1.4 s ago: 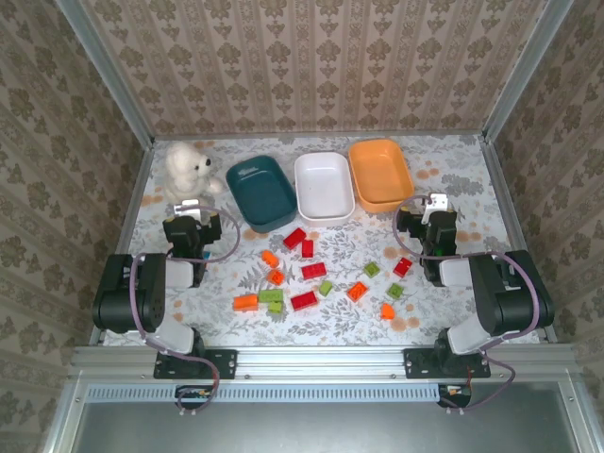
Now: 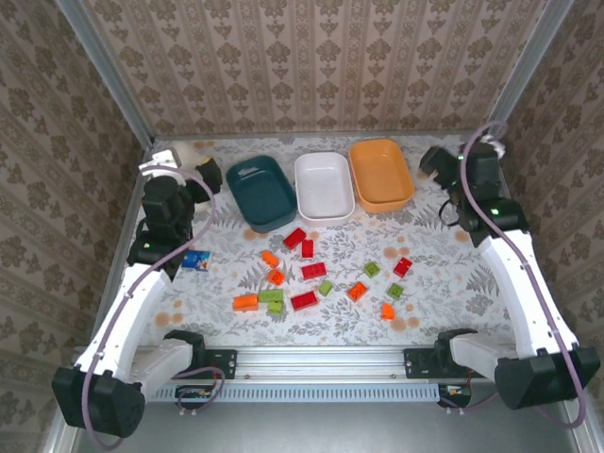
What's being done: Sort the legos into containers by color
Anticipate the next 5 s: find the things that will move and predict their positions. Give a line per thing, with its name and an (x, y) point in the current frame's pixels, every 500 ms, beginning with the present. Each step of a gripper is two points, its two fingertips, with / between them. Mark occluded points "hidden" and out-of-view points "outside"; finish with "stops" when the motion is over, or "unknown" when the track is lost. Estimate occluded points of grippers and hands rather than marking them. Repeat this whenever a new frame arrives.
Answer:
small red lego brick: (403, 267) (403, 267) (403, 267) (401, 249) (388, 202) (380, 185) (379, 186) (379, 186) (379, 186) hidden hidden
large orange lego brick: (245, 302) (245, 302) (245, 302) (245, 302) (245, 302) (245, 302) (245, 302) (245, 302) (245, 302) (249, 279) (256, 241)
robot's left gripper: (173, 173)/(209, 162) (261, 231)/(287, 231) (270, 235)/(295, 235) (269, 235)/(294, 234) (257, 223)/(283, 216) (254, 218)/(280, 209) (238, 226)/(266, 213) (228, 308)/(242, 281) (242, 314)/(248, 287) (243, 311)/(246, 301) (236, 229)/(240, 220)
robot's right gripper: (434, 156)/(465, 177) (395, 251)/(421, 264) (395, 266)/(412, 276) (398, 261)/(407, 265) (382, 184)/(390, 187) (377, 184)/(386, 187) (371, 174)/(389, 180) (322, 217)/(346, 214) (321, 240)/(343, 233) (315, 242)/(335, 233) (309, 230)/(327, 221)

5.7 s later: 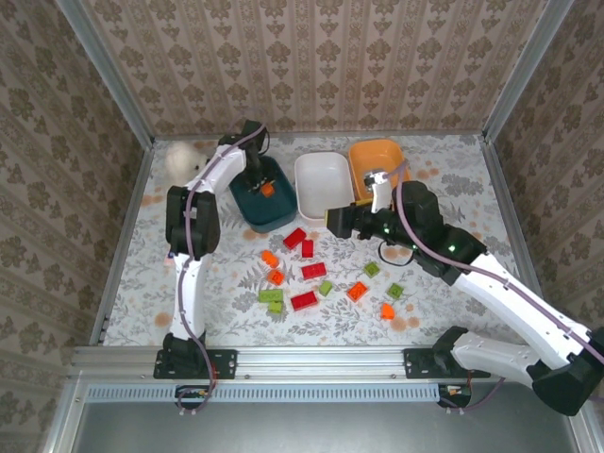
small green lego brick: (395, 291) (395, 291) (395, 291) (395, 291) (395, 291) hidden (320, 193) stops
medium orange lego brick: (270, 258) (270, 258) (270, 258) (270, 258) (270, 258) (270, 258) (270, 258) (270, 258) (271, 257) (273, 256) (270, 243)
robot's left gripper: (260, 189)/(267, 184) (258, 196)/(273, 185) (282, 188)/(310, 183) (282, 246)/(306, 249) (281, 244)/(306, 246) (251, 222)/(277, 213) (235, 230)/(261, 218) (232, 265)/(253, 246) (250, 271)/(270, 255) (266, 258)/(276, 249) (269, 256)/(274, 252)
robot's right gripper: (327, 212)/(351, 206) (365, 220)/(394, 224) (395, 272)/(416, 285) (387, 280)/(406, 293) (390, 288)/(399, 294) (329, 204)/(338, 207) (314, 190)/(324, 194) (311, 187)/(328, 190) (322, 227)/(340, 224) (339, 240)/(356, 235) (340, 242)/(357, 238)

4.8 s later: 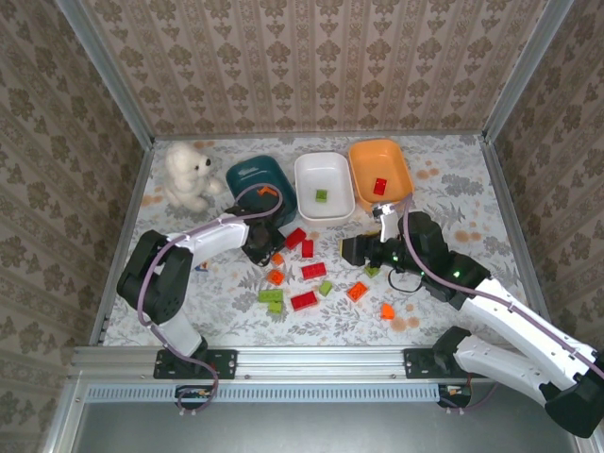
medium orange lego brick: (275, 256) (262, 224) (254, 207) (253, 211) (252, 214) (252, 214) (252, 214) (252, 214) (252, 214) hidden hidden
long red lego brick: (313, 271) (313, 271) (313, 271) (313, 271) (313, 271) (313, 271) (313, 271) hidden (381, 178) (381, 191) hidden
robot's left gripper: (269, 257)/(275, 251) (265, 240)/(270, 236) (246, 195)/(251, 192) (250, 204)/(258, 200) (244, 202)/(263, 193) (225, 227)/(256, 214) (220, 256)/(248, 242) (224, 254)/(252, 241) (258, 243)/(287, 236) (272, 221)/(302, 218) (270, 220)/(300, 217)
robot's right gripper: (341, 242)/(357, 238) (339, 241)/(356, 237) (331, 233)/(349, 229) (326, 236)/(344, 232) (306, 248)/(330, 240) (296, 271)/(327, 259) (300, 273)/(328, 264) (307, 267)/(327, 262) (358, 183)/(379, 186) (372, 192)/(391, 193) (370, 196)/(392, 197)

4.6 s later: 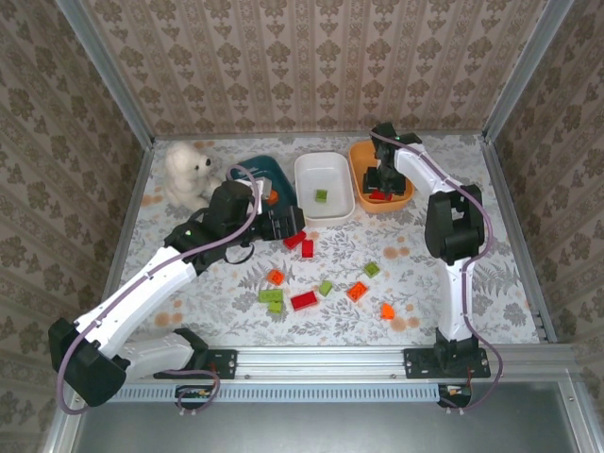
long green lego brick: (271, 295) (271, 295) (271, 295) (271, 295) (271, 295) (271, 295) (270, 293) hidden (322, 208) (323, 210) (324, 214)
robot's left gripper: (272, 221)/(302, 218) (270, 221)/(300, 217) (254, 251)/(284, 245) (249, 296)/(283, 291) (255, 294)/(285, 291) (258, 298)/(283, 295) (259, 291)/(280, 289) (295, 211)/(315, 209) (311, 207)/(330, 206) (310, 211)/(334, 208) (306, 187)/(333, 181)
robot's right gripper: (371, 193)/(390, 194) (370, 194)/(393, 196) (369, 166)/(394, 168) (328, 240)/(355, 234) (327, 243)/(350, 237) (326, 244)/(349, 238) (326, 240)/(350, 234) (344, 212)/(370, 207) (357, 212)/(385, 210) (357, 216)/(386, 215) (364, 223)/(394, 223)

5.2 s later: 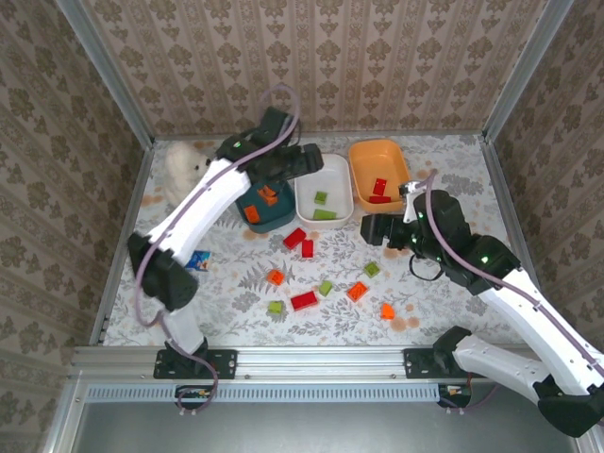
long red lego brick: (304, 301) (304, 301) (304, 301) (304, 301) (304, 301) hidden hidden hidden (396, 188) stops
robot's left gripper: (285, 172)/(315, 163) (227, 242)/(258, 234) (208, 272)/(237, 263) (204, 278)/(233, 269) (197, 282)/(226, 273) (200, 279)/(229, 270) (252, 245)/(278, 242) (272, 230)/(297, 228) (281, 231)/(307, 233) (346, 260)/(367, 278) (379, 296)/(393, 323)
robot's right gripper: (365, 221)/(395, 221) (324, 265)/(350, 256) (291, 307)/(315, 289) (302, 308)/(309, 277) (304, 309)/(306, 284) (300, 287)/(303, 277) (378, 179)/(388, 177) (393, 183)/(402, 183) (382, 180)/(403, 178) (405, 166)/(431, 172) (427, 205)/(456, 212)

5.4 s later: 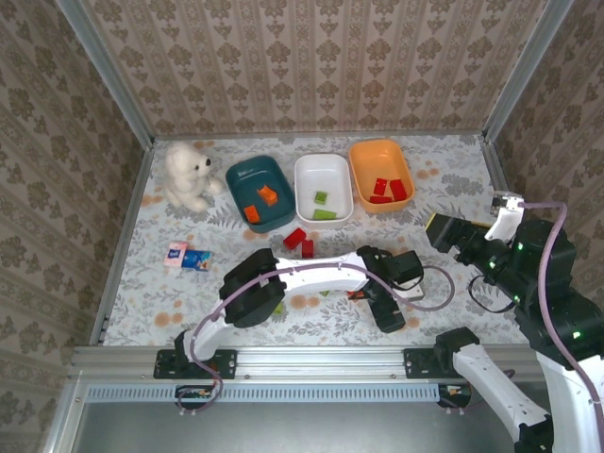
robot's left gripper: (379, 296)/(390, 325) (382, 303)/(389, 321) (386, 307)/(389, 315) (369, 249)/(375, 255) (279, 199)/(287, 200) (271, 212)/(279, 211) (269, 207)/(285, 205) (250, 196)/(271, 191) (200, 267)/(222, 255) (186, 287)/(208, 273) (211, 286)/(234, 276)
robot's right gripper: (432, 215)/(462, 222) (429, 214)/(458, 222) (423, 211)/(453, 219) (419, 197)/(449, 203) (362, 208)/(388, 209) (316, 228)/(340, 224) (320, 233)/(346, 229) (319, 257)/(344, 247) (282, 316)/(297, 293) (276, 315)/(282, 304) (293, 256)/(299, 252)

